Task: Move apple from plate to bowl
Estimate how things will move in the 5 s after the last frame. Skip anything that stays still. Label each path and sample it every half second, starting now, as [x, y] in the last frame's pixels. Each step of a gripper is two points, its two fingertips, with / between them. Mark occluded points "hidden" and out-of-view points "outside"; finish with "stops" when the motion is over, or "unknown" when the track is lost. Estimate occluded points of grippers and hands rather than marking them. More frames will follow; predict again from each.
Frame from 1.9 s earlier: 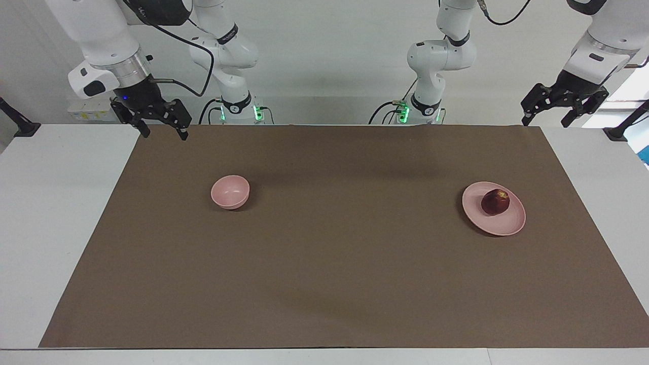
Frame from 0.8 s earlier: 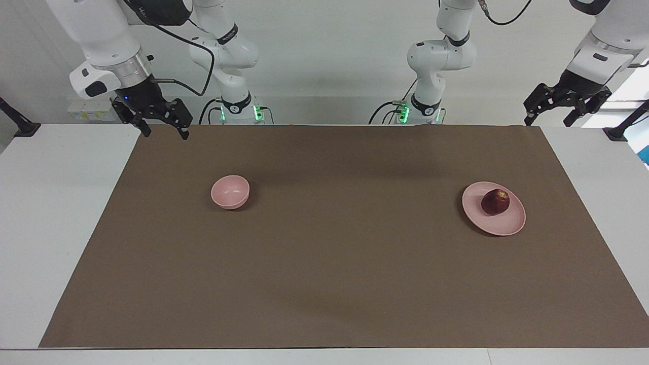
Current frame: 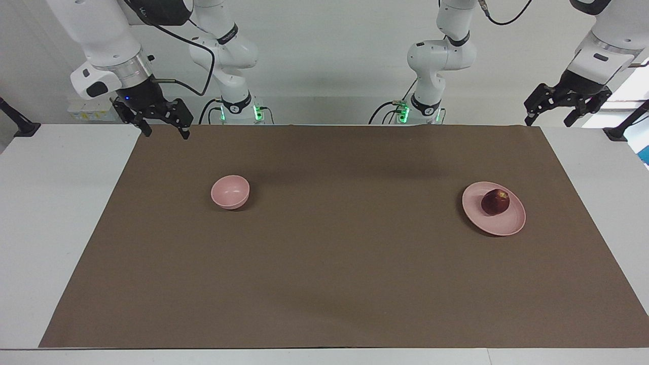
robot's left gripper: [530, 123]/[567, 124] [531, 123]/[568, 123] [530, 123]/[566, 124] [530, 126]/[567, 127] [520, 149]/[556, 151] [515, 157]/[550, 159] [507, 181]/[538, 182] [494, 205]/[523, 206] [488, 204]/[516, 205] [494, 200]/[511, 200] [497, 201]/[514, 201]

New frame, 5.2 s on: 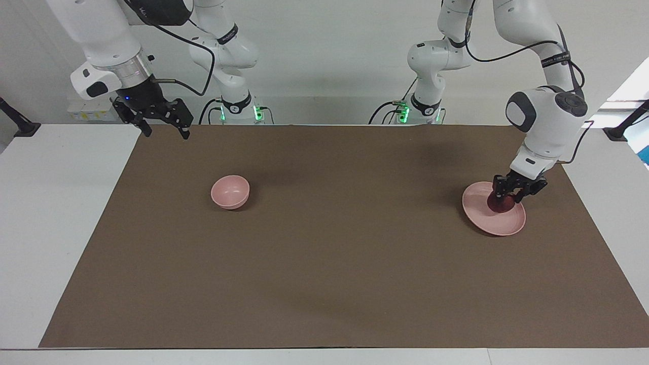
dark red apple: [501, 201] [497, 201] [440, 201] [391, 196] [355, 186] [335, 177] [336, 176] [337, 176] [336, 176] [334, 177] [329, 177]
robot's left gripper: [502, 202]/[519, 202] [485, 200]/[500, 201] [445, 201]/[457, 204] [397, 196]/[408, 201] [351, 181]/[363, 186] [336, 173]/[349, 178] [337, 172]/[350, 177] [337, 172]/[350, 177] [337, 172]/[349, 177] [337, 172]/[350, 177] [337, 166]/[358, 175]
robot's right gripper: [150, 134]/[186, 136] [150, 134]/[186, 136] [157, 131]/[191, 134] [223, 140]/[250, 148] [277, 161]/[296, 177] [315, 165]/[332, 182] [320, 172]/[335, 190] [323, 168]/[340, 186] stops

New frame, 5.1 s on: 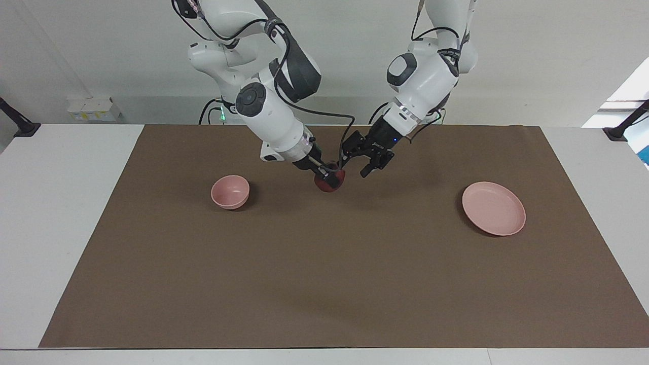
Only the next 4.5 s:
dark red apple: [329, 177] [305, 181] [264, 187] [233, 189] stops
robot's left gripper: [339, 167]/[360, 176] [384, 175]/[409, 181] [435, 182]/[467, 184] [462, 164]/[496, 166] [500, 136]/[537, 139] [505, 131]/[543, 135] [506, 126]/[544, 131] stops
robot's right gripper: [323, 172]/[335, 185] [289, 178]/[303, 189] [246, 187]/[266, 193] [222, 187]/[242, 191] [218, 190]/[237, 192] [204, 183]/[233, 185] [174, 159]/[207, 162] [159, 123]/[196, 126] stops

